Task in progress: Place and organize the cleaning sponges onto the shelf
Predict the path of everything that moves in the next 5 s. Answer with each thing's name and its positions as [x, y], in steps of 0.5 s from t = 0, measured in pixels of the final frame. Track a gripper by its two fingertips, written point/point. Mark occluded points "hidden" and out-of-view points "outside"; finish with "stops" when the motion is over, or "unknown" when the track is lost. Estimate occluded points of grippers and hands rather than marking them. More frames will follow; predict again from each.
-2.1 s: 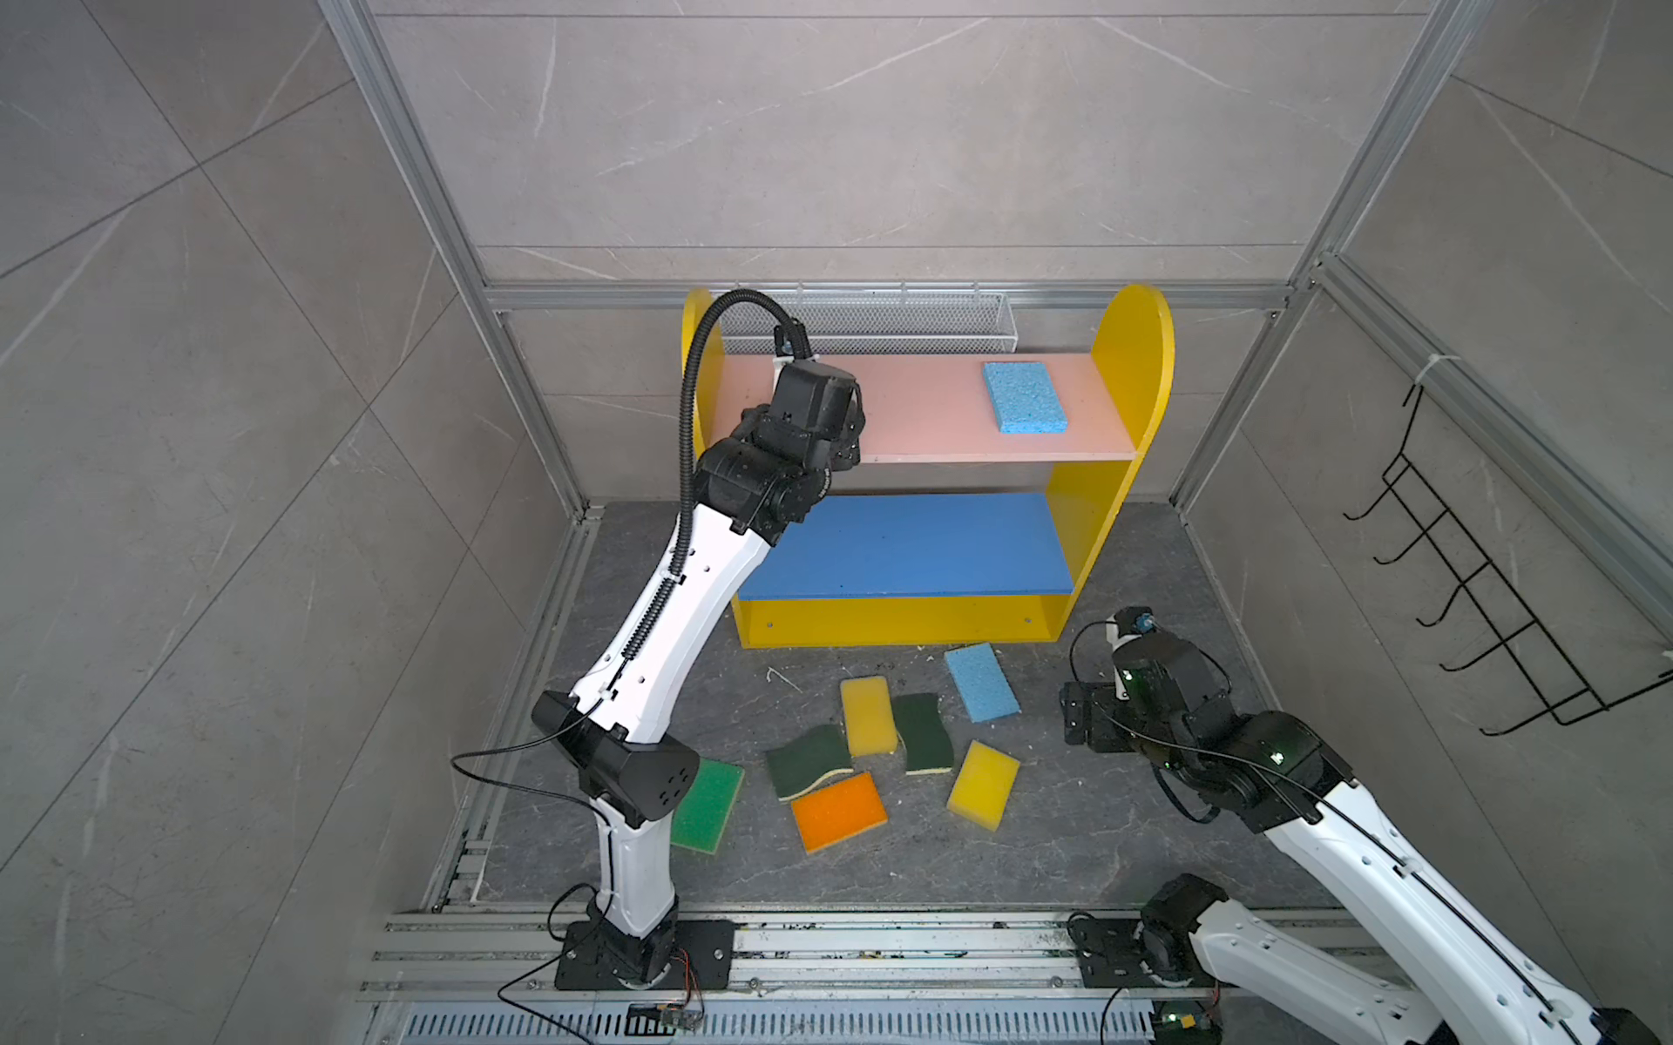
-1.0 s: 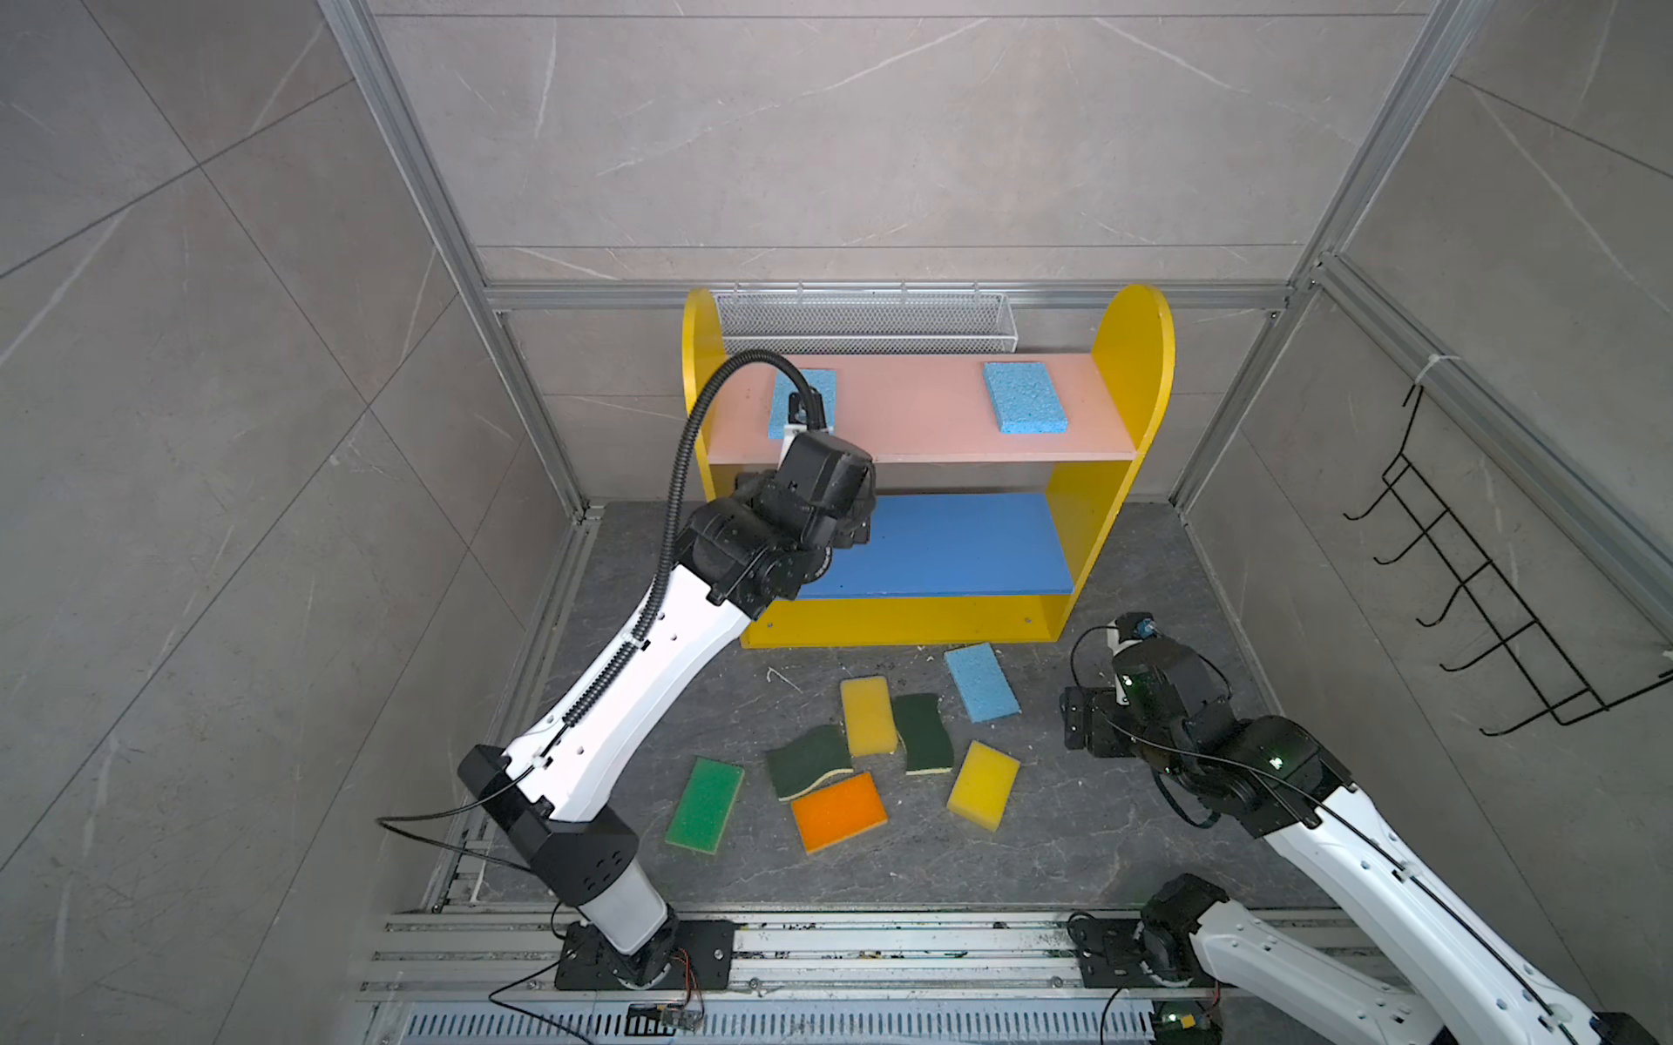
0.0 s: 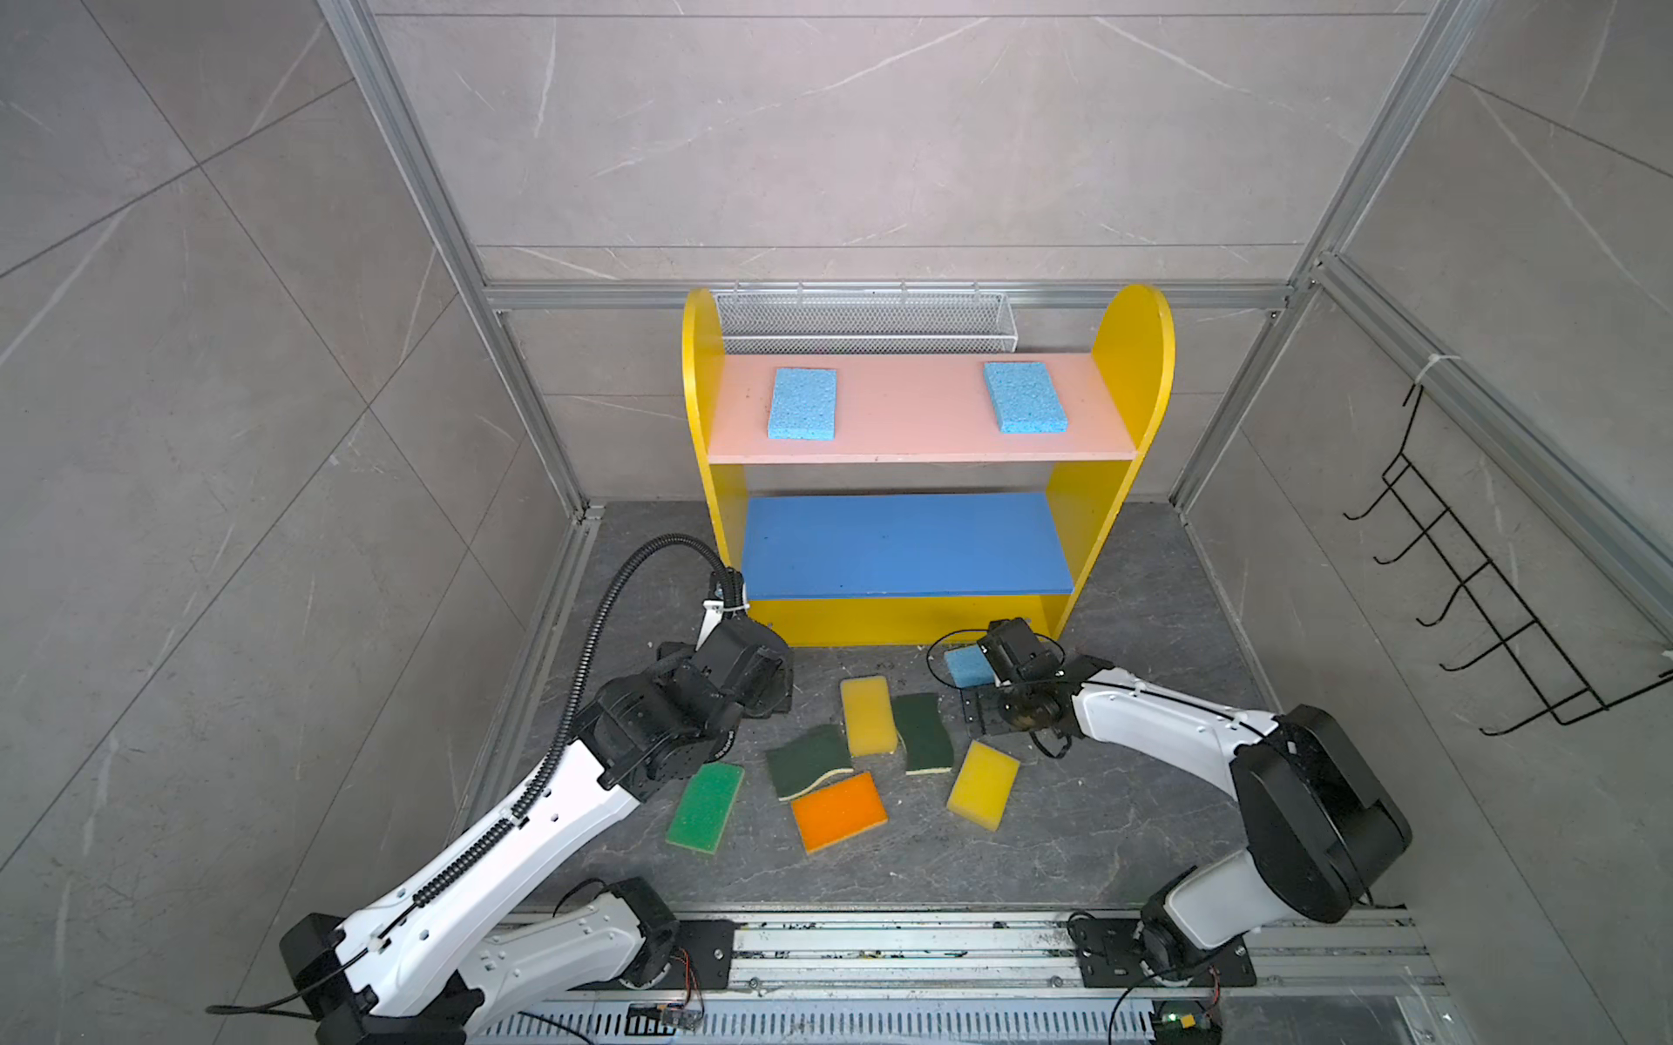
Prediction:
light blue sponge: [980, 682] [980, 682] [982, 682] [988, 678] [999, 663] [977, 618] [945, 540] [929, 454] [912, 368] [915, 374] [911, 393]
robot's left gripper: [697, 654]/[775, 657] [699, 648]/[777, 645] [703, 651]/[779, 647] [699, 650]/[775, 644] [692, 644]/[769, 639] [689, 613]/[769, 614] [687, 596]/[768, 600] [693, 574]/[774, 580] [687, 551]/[772, 561] stops
robot's right gripper: [968, 713]/[1027, 704] [956, 704]/[1014, 693] [962, 698]/[1019, 690] [974, 706]/[1016, 703] [993, 689]/[1037, 686] [967, 660]/[1017, 654] [928, 568]/[984, 556] [886, 451]/[947, 444] [890, 405]/[945, 409] stops

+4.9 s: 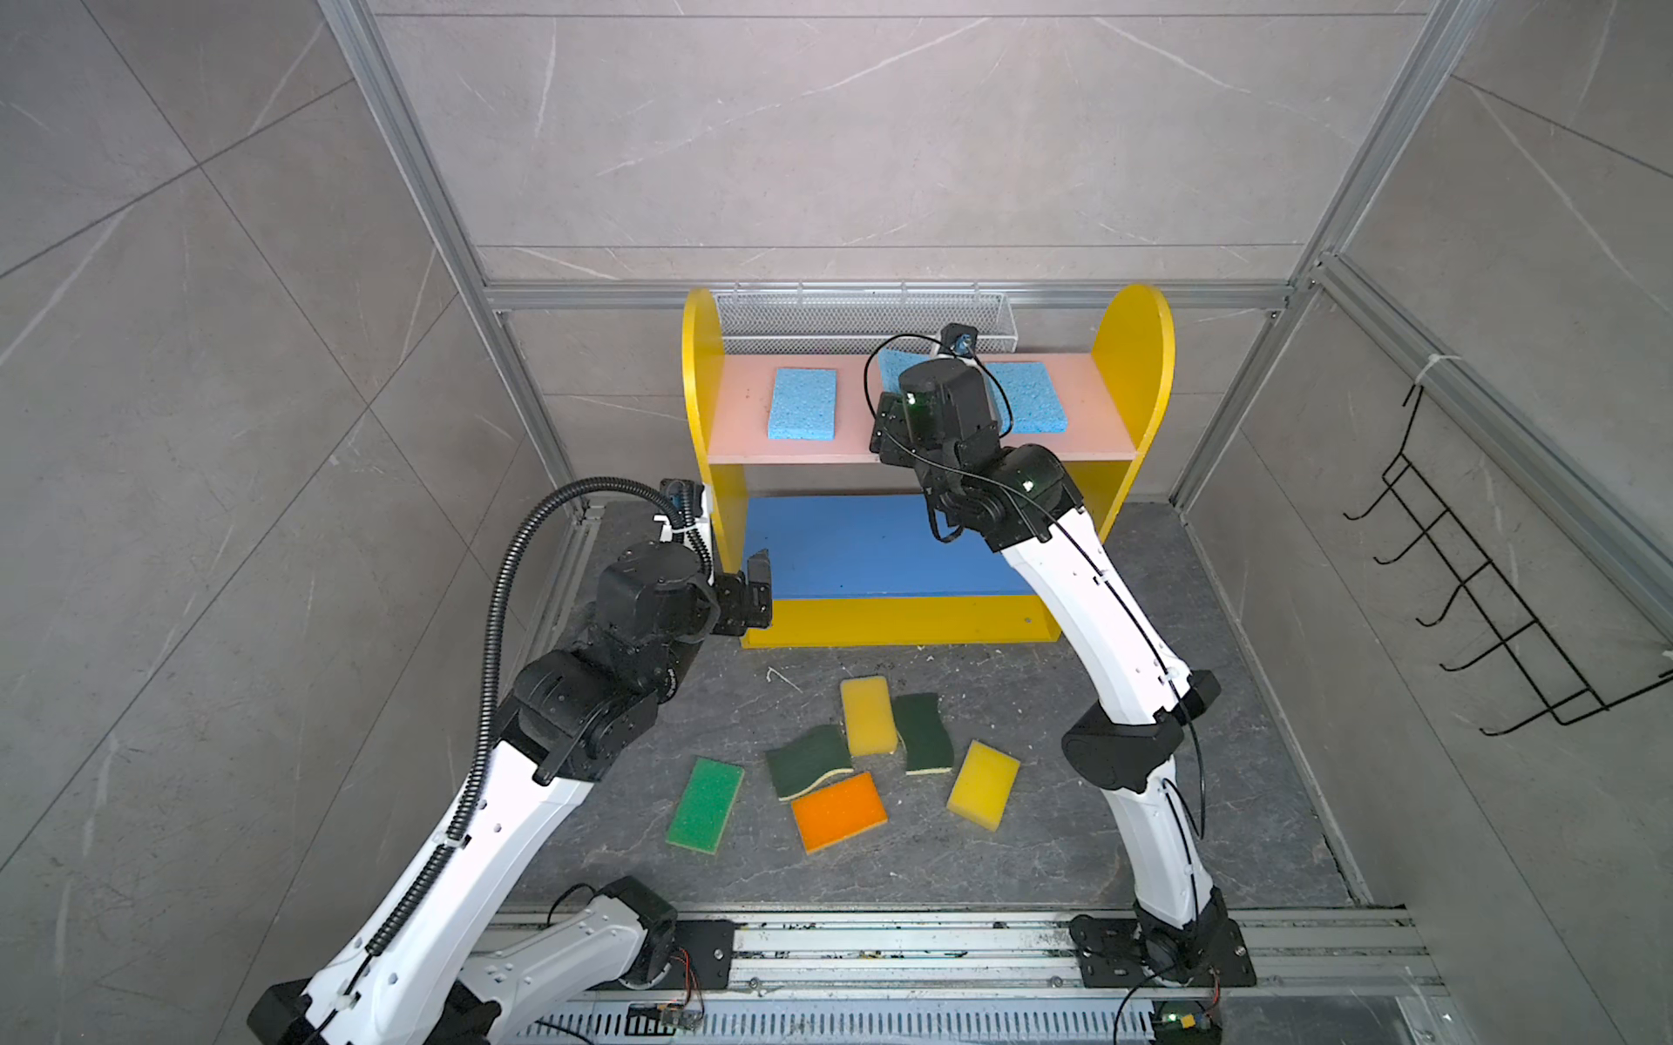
robot's right gripper: [888, 404]/[949, 414] [879, 402]/[950, 414] [883, 421]/[955, 426] [913, 422]/[969, 420] [923, 432]/[965, 429] [923, 441]/[958, 438] [925, 444]/[960, 441] [920, 440]/[955, 437] stops

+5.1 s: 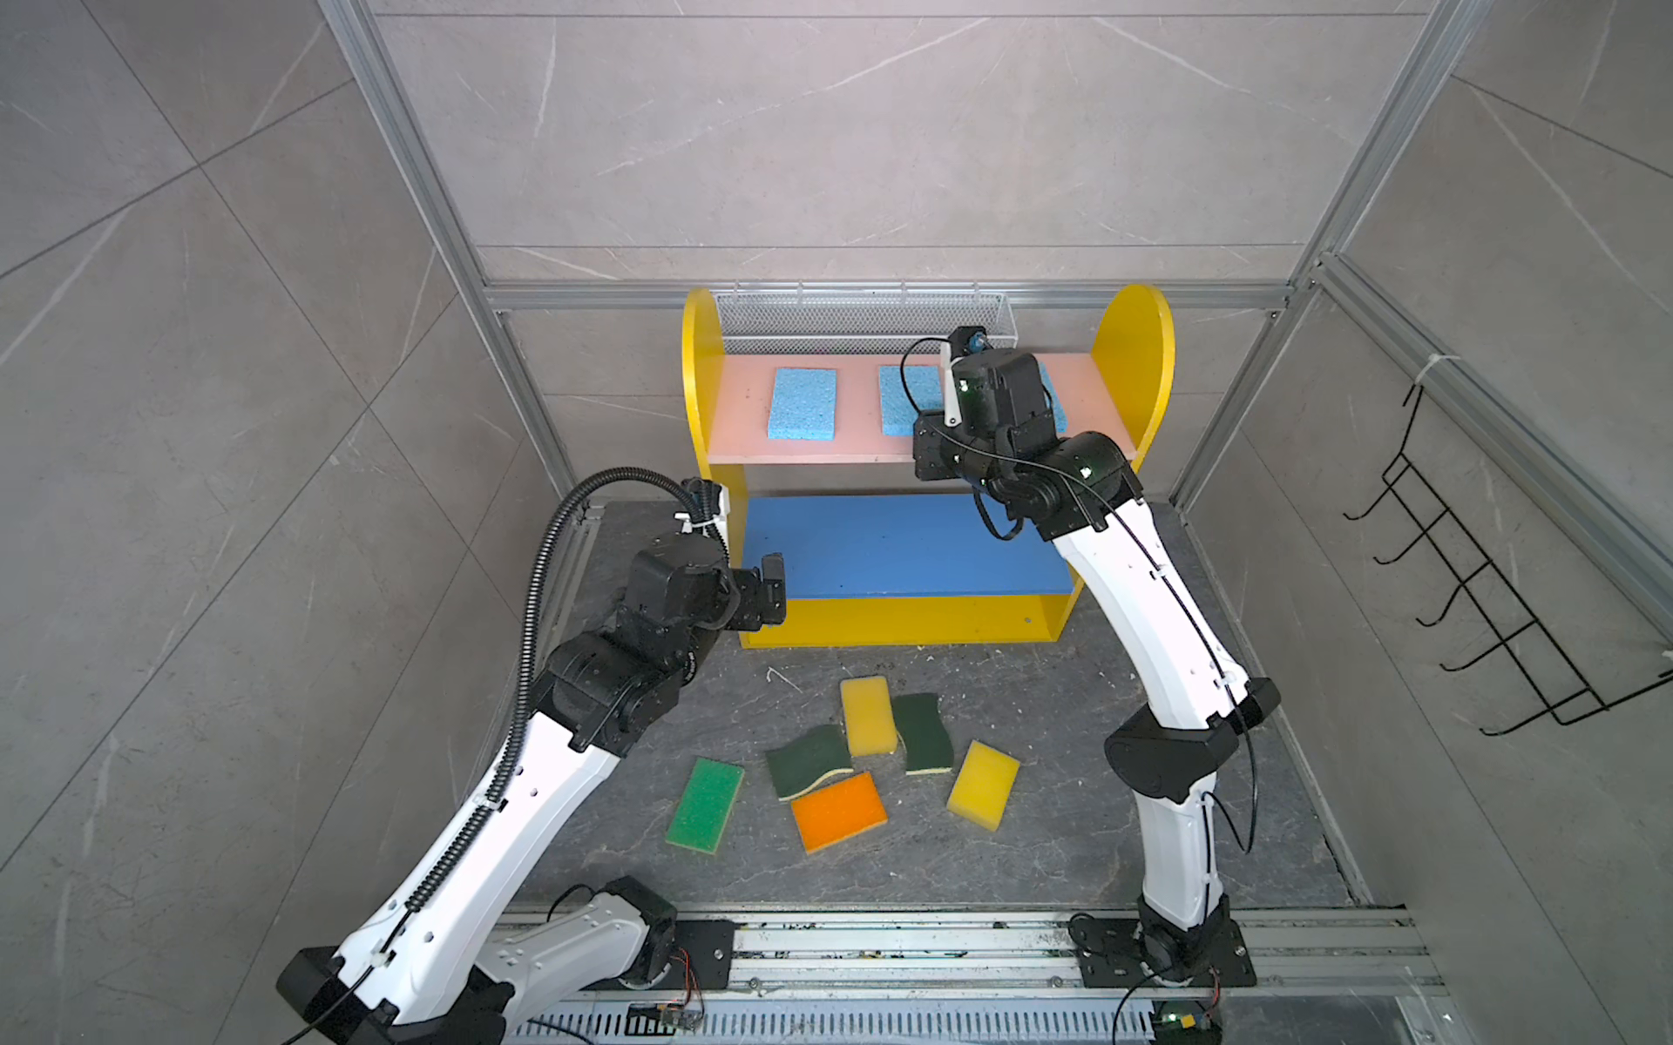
robot's left gripper: [699, 555]/[778, 559] [712, 543]/[783, 548] [760, 465]/[806, 471] [787, 451]/[827, 457] [790, 446]/[826, 451] [792, 440]/[825, 445] [799, 432]/[828, 434] [793, 443]/[826, 445] [747, 541]/[794, 550] [709, 688]/[764, 698] [722, 735]/[776, 740]
robot's right gripper: [914, 429]/[948, 427] [925, 464]/[963, 459] [983, 512]/[1022, 503] [1053, 550]/[1096, 539] [1054, 557]/[1096, 546] [1063, 559]/[1106, 549] [1067, 560]/[1110, 550] [1067, 562]/[1111, 551] [1078, 589]/[1138, 580] [1046, 703]/[1107, 706] [984, 780]/[1046, 788]

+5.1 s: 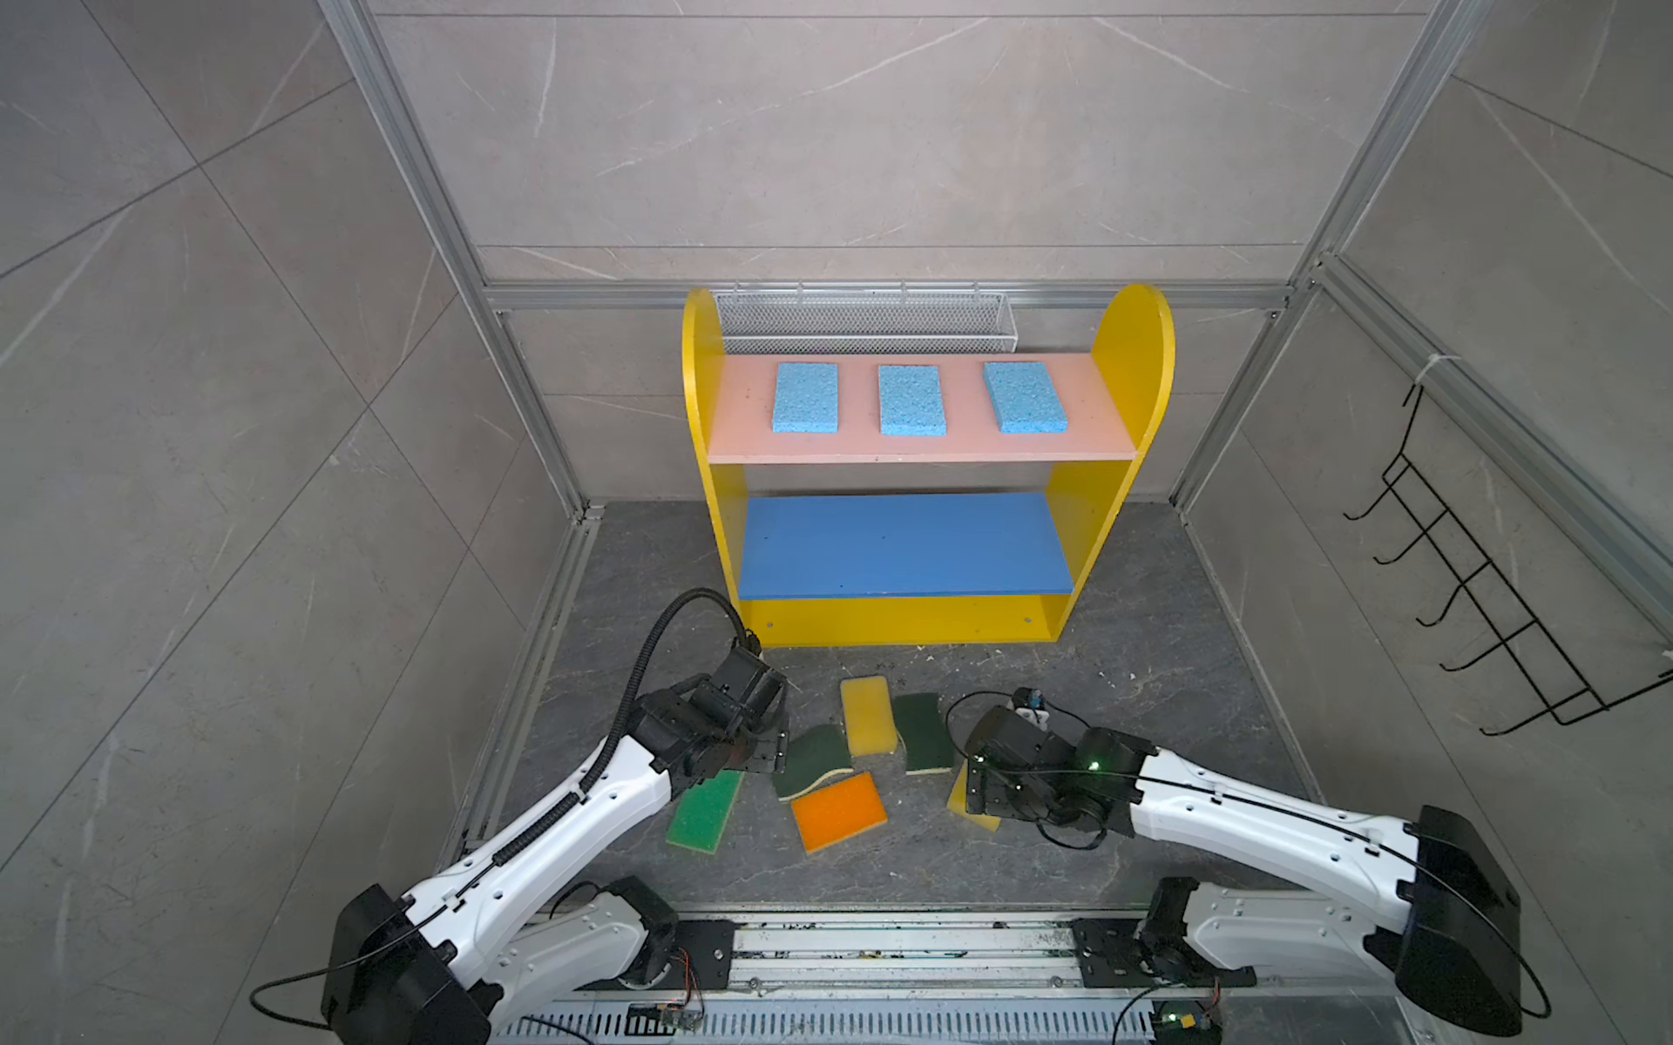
yellow sponge: [983, 784] hidden hidden hidden hidden hidden hidden [996, 551] [1009, 536] stops
robot's left gripper: [725, 735]/[779, 740] [729, 733]/[784, 737] [728, 732]/[783, 736] [733, 734]/[788, 738] [734, 730]/[789, 733] [729, 723]/[784, 726] [742, 693]/[796, 695] [748, 685]/[801, 688] stops
robot's right gripper: [969, 785]/[1033, 793] [951, 794]/[1018, 810] [953, 800]/[1015, 816] [973, 801]/[1037, 813] [975, 798]/[1032, 803] [985, 778]/[1035, 780] [985, 681]/[1033, 679] [975, 578]/[1022, 575] [989, 562]/[1033, 558] stops

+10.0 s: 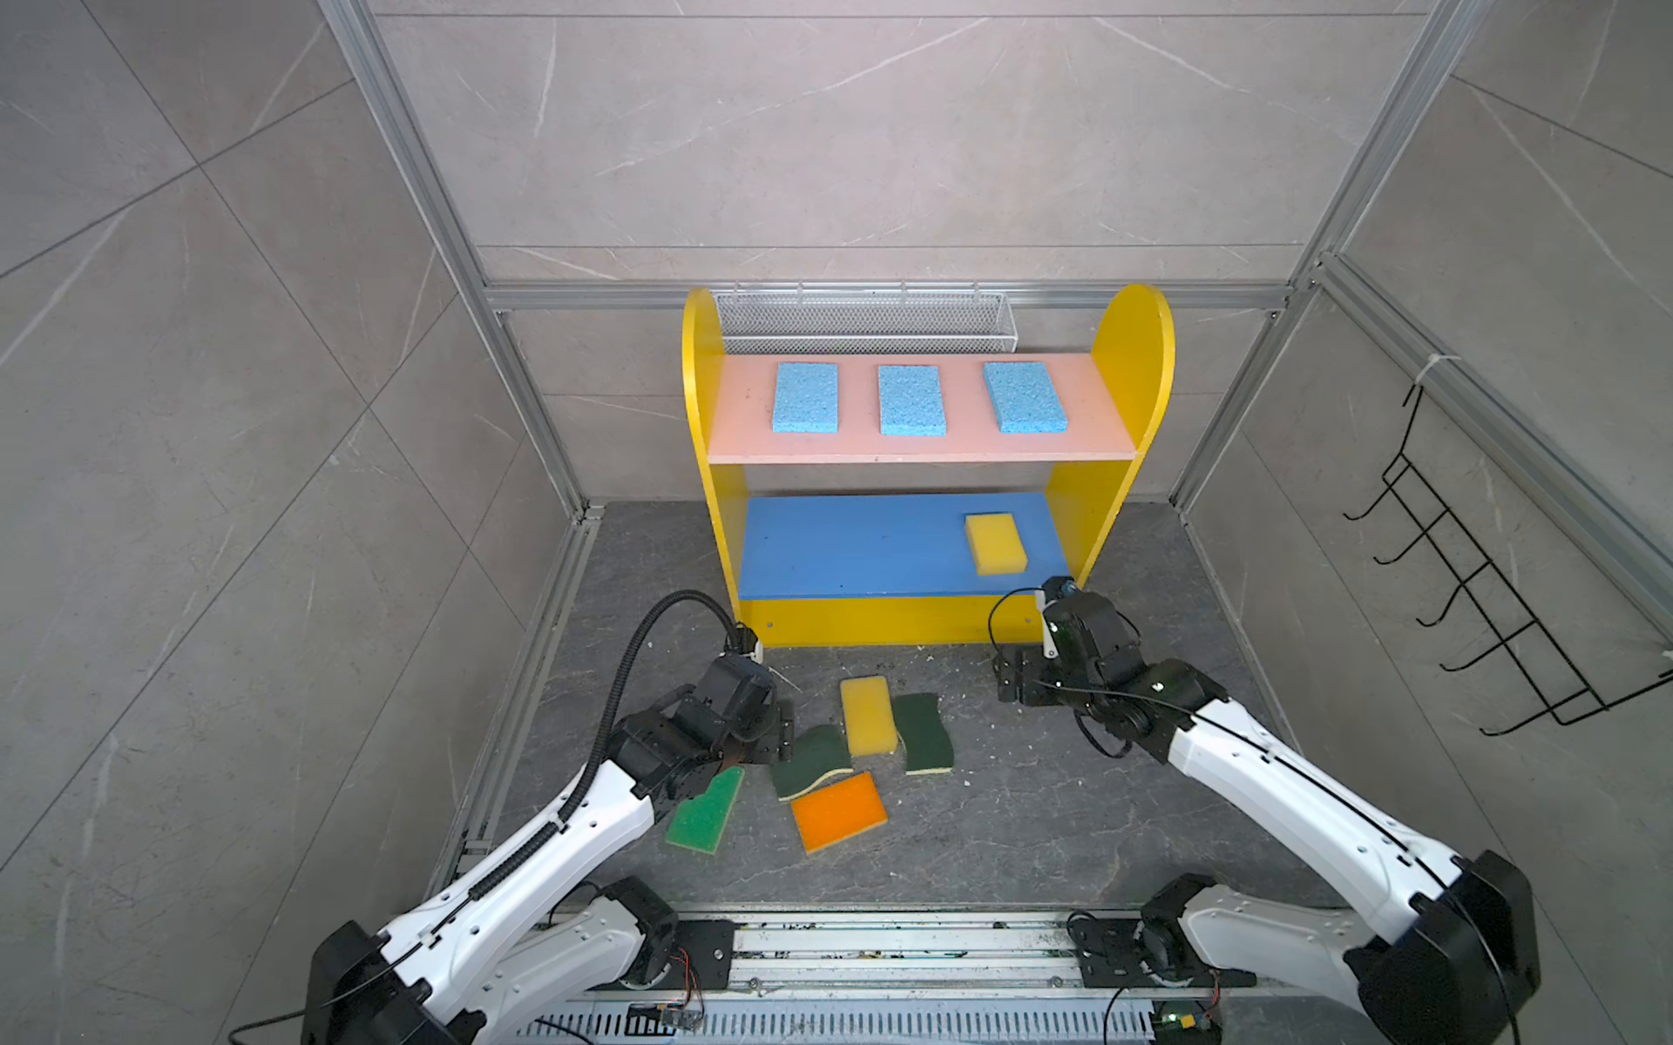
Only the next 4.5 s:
dark green wavy sponge: [808, 763] [808, 763] [808, 763] [807, 763] [801, 752] [792, 731] [792, 731] [792, 731] [795, 730] [805, 726]
robot's left gripper: [737, 719]/[791, 721] [757, 768]/[813, 778] [772, 748]/[832, 770] [788, 737]/[842, 768] [794, 744]/[841, 764] [776, 718]/[828, 724] [762, 714]/[825, 717] [759, 737]/[823, 747] [766, 747]/[827, 759] [791, 730]/[855, 738]
robot's right gripper: [995, 664]/[1060, 662] [1010, 719]/[1073, 721] stops

